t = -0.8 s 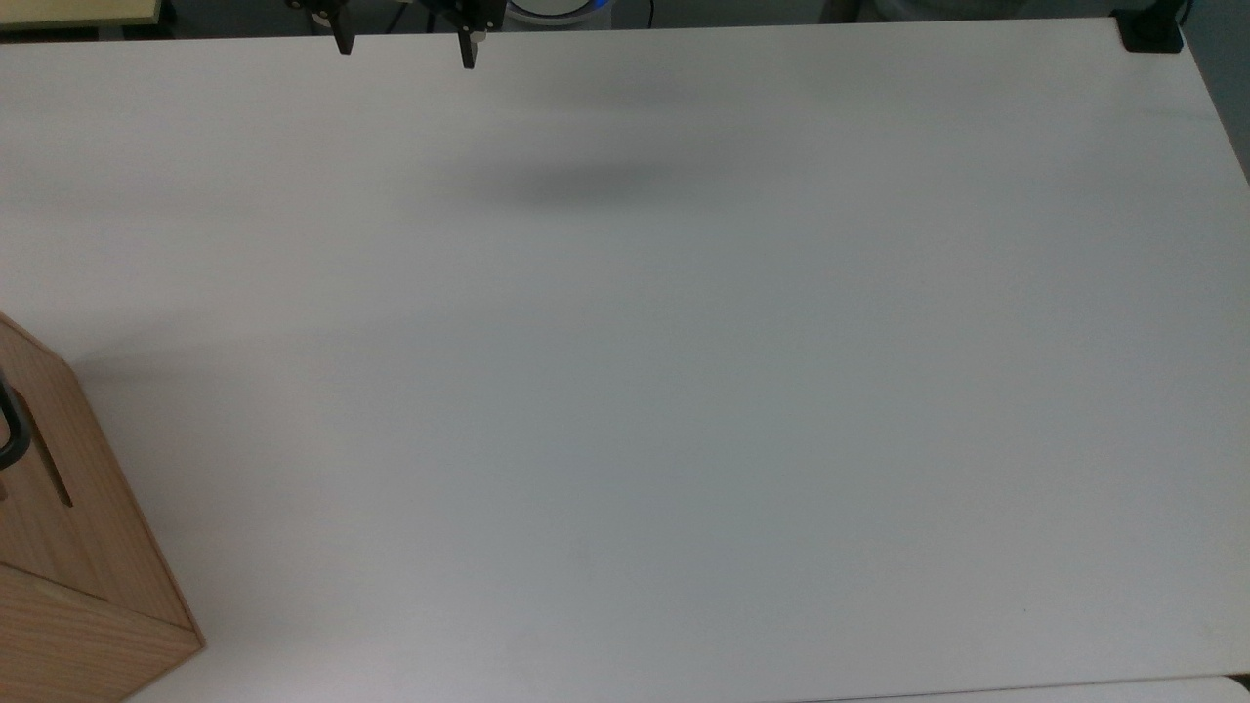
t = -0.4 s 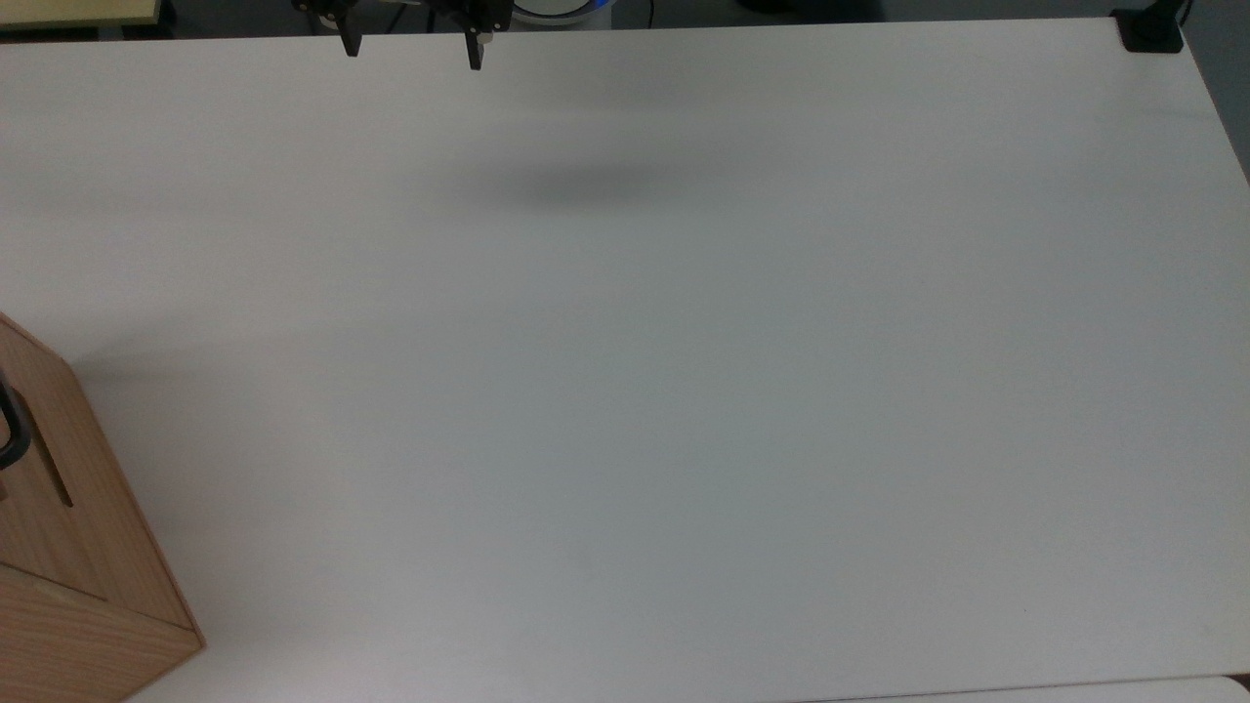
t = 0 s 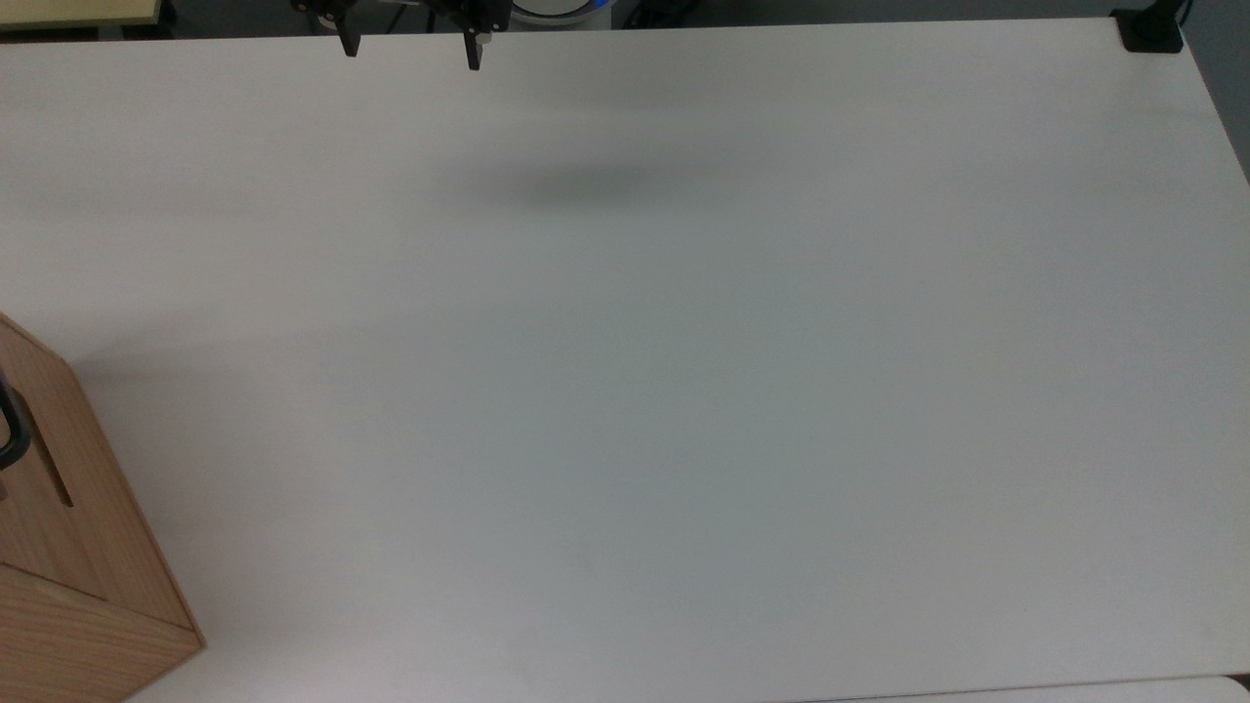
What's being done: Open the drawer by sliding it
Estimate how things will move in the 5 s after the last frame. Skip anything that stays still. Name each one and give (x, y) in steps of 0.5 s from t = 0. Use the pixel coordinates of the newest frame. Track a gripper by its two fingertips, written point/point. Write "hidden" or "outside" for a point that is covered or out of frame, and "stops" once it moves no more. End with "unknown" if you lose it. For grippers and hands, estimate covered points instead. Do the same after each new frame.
wooden drawer with black handle: (31, 476) (31, 476) (31, 476) (31, 476) (31, 476) (31, 476) (31, 476) (31, 476) (39, 469) (98, 408) (158, 359)
gripper: (360, 50)/(471, 63) (359, 52)/(472, 61) (319, 72)/(437, 69) (156, 167)/(287, 158) (8, 268)/(142, 275) outside/(76, 324) outside/(21, 333) outside outside (134, 270)/(155, 270) (318, 197)/(336, 194)

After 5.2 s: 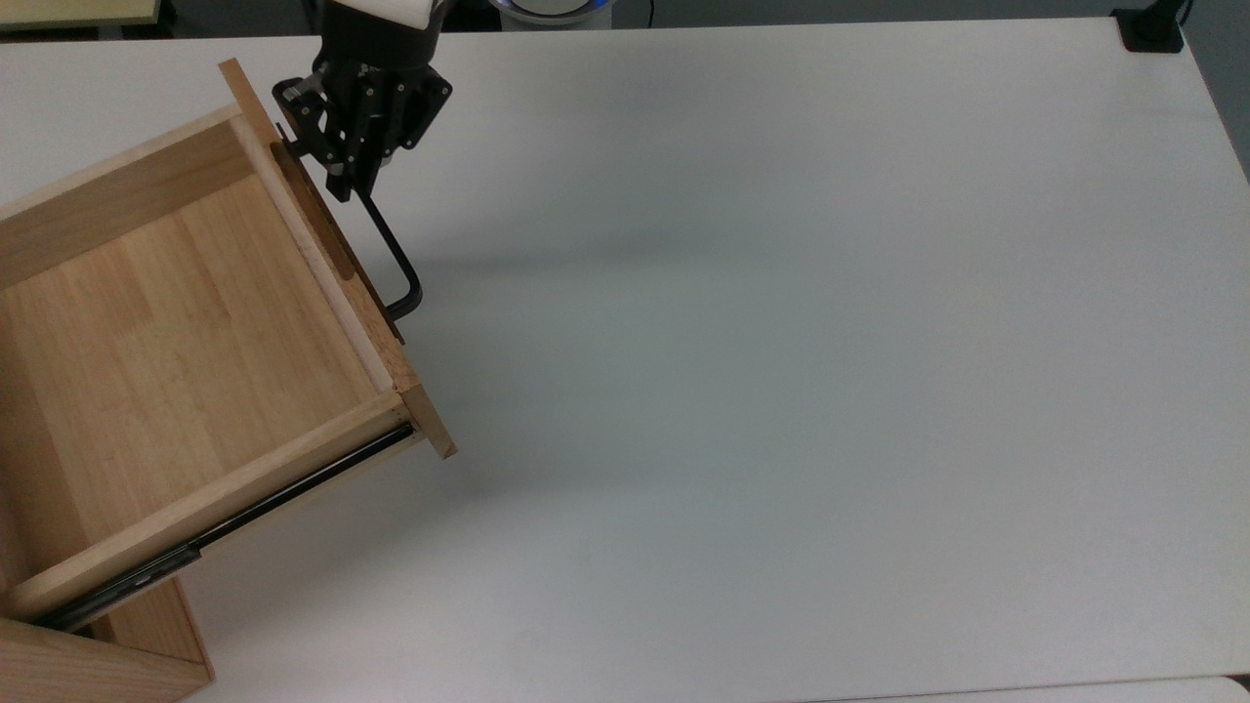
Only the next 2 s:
wooden drawer with black handle: (180, 351) (184, 341) (168, 297) stops
gripper: (340, 196)/(357, 192) (344, 192)/(361, 188) (305, 144)/(320, 138) (270, 104)/(354, 78) (402, 55)/(522, 56)

